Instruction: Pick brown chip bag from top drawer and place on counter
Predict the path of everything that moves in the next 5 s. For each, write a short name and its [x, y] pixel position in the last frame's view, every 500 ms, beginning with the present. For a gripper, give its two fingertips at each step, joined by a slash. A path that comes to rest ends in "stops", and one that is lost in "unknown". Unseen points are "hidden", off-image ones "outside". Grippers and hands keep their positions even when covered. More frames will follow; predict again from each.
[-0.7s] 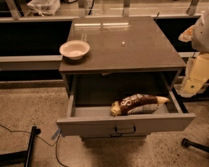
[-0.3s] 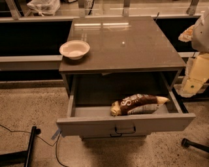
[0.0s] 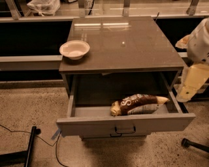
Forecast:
brown chip bag: [138, 105] [138, 105] [138, 105] [138, 105] [138, 105] [139, 104] [139, 103] [139, 102] [140, 98] [148, 90] [168, 77]
robot gripper: [176, 45]/[180, 99] [167, 55]/[174, 107] [161, 59]/[166, 107] [155, 62]/[159, 105] [147, 66]/[154, 107] [142, 72]/[150, 106] [141, 79]/[146, 102] [141, 87]/[143, 98] [143, 86]/[144, 91] [153, 76]/[153, 82] [177, 60]/[177, 67]

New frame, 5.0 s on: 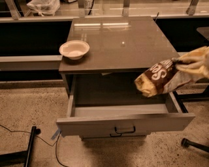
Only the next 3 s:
brown chip bag: [168, 77] [168, 53] [168, 28] [155, 24] [147, 26] [144, 34] [147, 47]
robot gripper: [177, 60]/[177, 67] [178, 33]/[176, 41] [178, 7]/[176, 15] [163, 4]/[161, 11] [155, 8]/[152, 14] [152, 12]/[147, 20] [153, 10]/[143, 24]

